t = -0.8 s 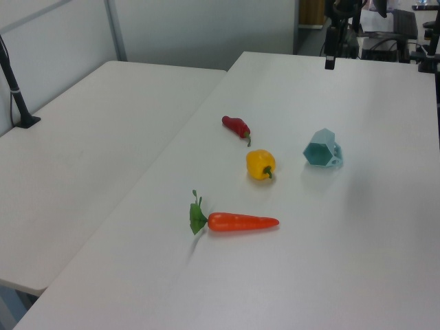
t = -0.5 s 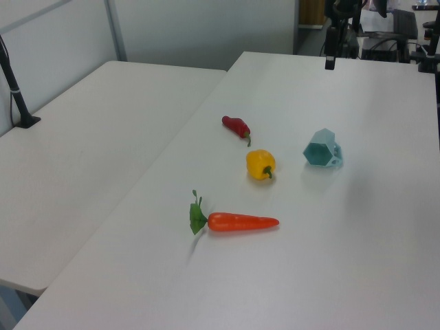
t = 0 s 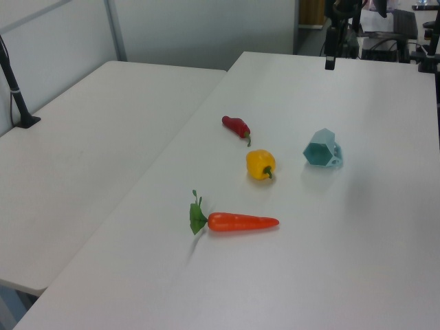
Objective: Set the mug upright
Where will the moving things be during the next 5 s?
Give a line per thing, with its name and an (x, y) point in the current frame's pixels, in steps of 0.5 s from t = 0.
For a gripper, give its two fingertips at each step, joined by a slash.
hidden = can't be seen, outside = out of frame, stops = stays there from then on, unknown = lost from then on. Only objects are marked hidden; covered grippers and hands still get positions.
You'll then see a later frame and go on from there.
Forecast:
teal hexagonal mug: (323, 149) (323, 149) (323, 149) (323, 149) (323, 149) (323, 149) (323, 149) (320, 148) (322, 143) (326, 138) (331, 137)
gripper: (336, 57)/(329, 69) (337, 57)/(329, 69) (336, 65)/(329, 84) (337, 91)/(327, 116) (326, 122)/(315, 149) (324, 131)/(315, 159) (326, 129)/(317, 156) (324, 133)/(321, 144) (323, 131)/(321, 136) (324, 127)/(324, 129) (329, 132)/(329, 133)

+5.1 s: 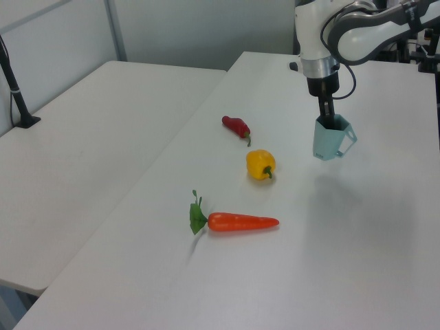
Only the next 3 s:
teal hexagonal mug: (332, 138) (331, 149) (332, 156) stops
gripper: (329, 132)/(330, 133) (327, 144)/(328, 145) (328, 148)/(329, 152) (324, 119)/(328, 135) (359, 61)/(359, 75) (363, 46)/(361, 57) (339, 50)/(331, 61)

